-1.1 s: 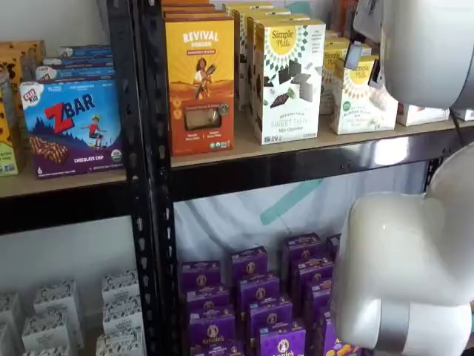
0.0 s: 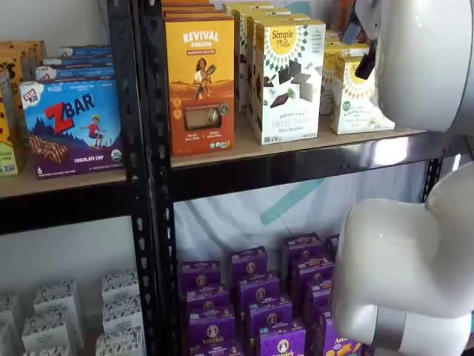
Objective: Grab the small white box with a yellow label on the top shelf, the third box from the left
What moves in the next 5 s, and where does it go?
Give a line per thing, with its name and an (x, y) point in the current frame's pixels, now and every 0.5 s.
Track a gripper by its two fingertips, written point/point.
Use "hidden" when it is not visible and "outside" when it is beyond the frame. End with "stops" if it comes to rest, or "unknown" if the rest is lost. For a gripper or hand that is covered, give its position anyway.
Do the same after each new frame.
small white and yellow box: (364, 95) (364, 95) (364, 95) (364, 95) (364, 95) (364, 95) (366, 95) (367, 96) (368, 97) (371, 100) (375, 103)
robot gripper: (347, 44)/(361, 77) (347, 49)/(364, 79) (345, 57)/(363, 85) (348, 60)/(366, 85) (351, 63)/(368, 85) (353, 65)/(371, 85) (355, 68)/(369, 84) (364, 78)/(369, 84) (364, 78)/(370, 84) (367, 78)/(373, 84) (370, 79)/(376, 85)

